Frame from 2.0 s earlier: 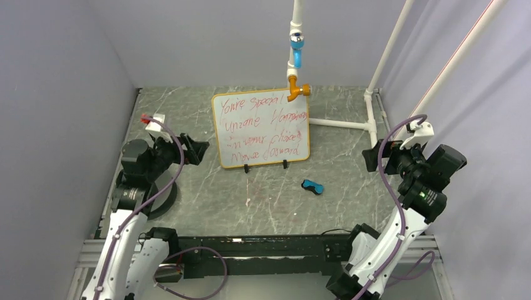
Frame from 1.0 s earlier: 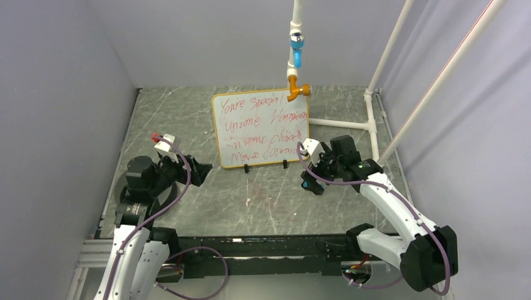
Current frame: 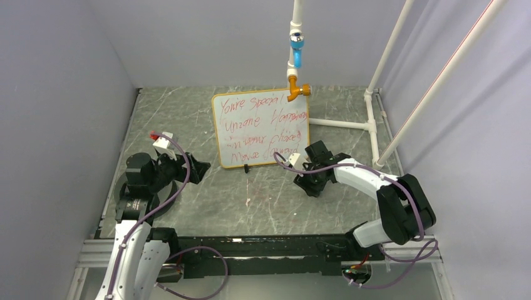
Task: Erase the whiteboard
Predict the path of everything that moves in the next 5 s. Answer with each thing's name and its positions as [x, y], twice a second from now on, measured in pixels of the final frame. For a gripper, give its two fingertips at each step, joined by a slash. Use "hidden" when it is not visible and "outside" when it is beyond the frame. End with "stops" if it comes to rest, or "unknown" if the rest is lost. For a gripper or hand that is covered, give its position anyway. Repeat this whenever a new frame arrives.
blue and black eraser: [312, 186] [309, 188] [302, 167] [307, 168] [307, 168] [309, 168] [313, 167] stops
robot's left gripper: [189, 157]/[209, 163] [190, 157]/[209, 163] [192, 146]/[211, 151] [204, 143]/[219, 146] [221, 136]/[225, 138] [228, 136]/[228, 136] [227, 123]/[227, 123] [227, 125]/[227, 125] [233, 119]/[233, 119] [230, 129]/[230, 129] [221, 127]/[221, 127]
robot's right gripper: [308, 194]/[313, 185] [309, 188]/[310, 187] [302, 168]/[303, 167] [306, 169]/[307, 167] [306, 169]/[307, 168] [308, 169]/[309, 168] [312, 168]/[313, 167] stops

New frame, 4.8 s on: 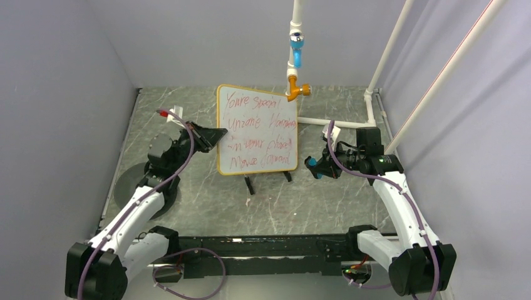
yellow-framed whiteboard: [257, 131] [255, 134] [270, 157] [279, 164] stops
blue and black eraser: [313, 167] [313, 167] [313, 170] [289, 163] [258, 142] [253, 146] [252, 145] [250, 151] [247, 160] [251, 145] [263, 140]
robot's left gripper: [224, 128]/[224, 128] [221, 132]/[221, 132] [234, 152]/[234, 152] [242, 161]/[242, 161] [245, 164]/[245, 164] [246, 165]/[246, 165] stops
robot's right gripper: [313, 168]/[313, 167] [313, 168]/[314, 167] [312, 170]/[313, 169] [291, 165]/[291, 164] [258, 142]/[258, 140] [256, 146]/[257, 144] [258, 131]/[259, 130] [253, 135]/[254, 134] [250, 162]/[250, 161] [251, 141]/[252, 139] [258, 142]/[259, 141]

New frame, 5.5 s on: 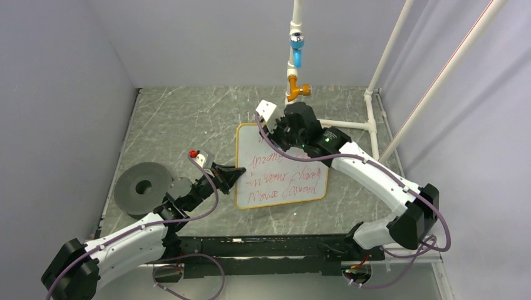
blue and black eraser: [273, 136] [265, 139] [257, 142] [263, 132] [265, 143] [269, 142] [271, 135] [271, 137] [270, 142] [279, 139] [277, 135]
robot's right gripper: [270, 138]/[270, 137] [264, 136]/[264, 135] [258, 143]/[259, 142] [267, 144]/[267, 143] [273, 140]/[274, 139] [269, 133]/[270, 132] [264, 144]/[265, 143] [271, 151]/[271, 150] [278, 141]/[279, 140] [279, 130]/[279, 129] [273, 143]/[273, 142]

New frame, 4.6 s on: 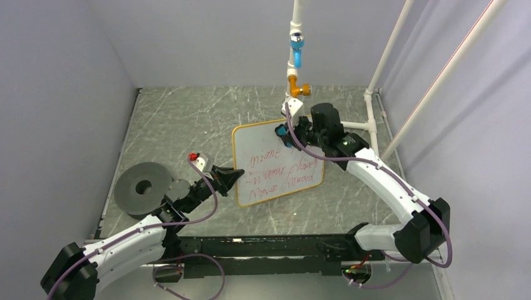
blue and black eraser: [284, 135] [275, 135] [275, 155] [277, 146] [279, 137] [281, 128] [283, 140] [289, 135] [290, 126] [289, 130] [288, 133]
robot's right gripper: [283, 137]/[284, 136] [275, 136]/[276, 135] [275, 156]/[275, 155] [282, 145]/[283, 144] [285, 131]/[286, 130] [281, 130]/[282, 129] [279, 140]/[280, 139] [285, 142]/[286, 141] [291, 131]/[292, 130] [284, 131]/[285, 130] [285, 147]/[285, 146]

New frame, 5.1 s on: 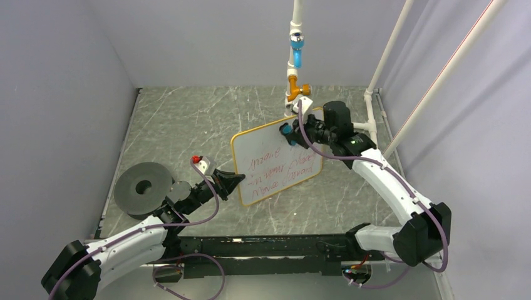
blue and black eraser: [288, 134] [286, 145] [296, 130] [292, 137] [290, 143] [296, 131] [300, 128] [295, 131] [300, 126] stops
robot's right gripper: [288, 135]/[289, 134] [286, 145]/[287, 144] [294, 145]/[295, 144] [303, 127]/[304, 127] [292, 130]/[292, 129] [291, 143]/[292, 142] [294, 140]/[295, 139] [296, 134]/[297, 133] [300, 126]/[301, 126] stops

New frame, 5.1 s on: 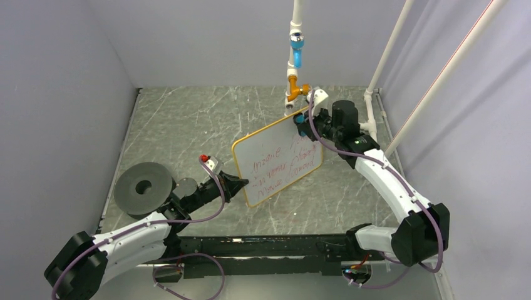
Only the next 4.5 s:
blue and black eraser: [300, 125] [295, 128] [296, 127] [299, 125] [303, 124] [297, 129] [290, 134] [266, 155] [268, 158] [283, 147]
robot's right gripper: [300, 125]/[301, 124] [295, 128]/[296, 128] [300, 133]/[301, 132] [298, 133]/[299, 133] [300, 140]/[301, 139] [302, 131]/[303, 131] [305, 129]/[305, 129] [258, 155]/[258, 154] [266, 162]/[266, 161] [303, 129]/[304, 129]

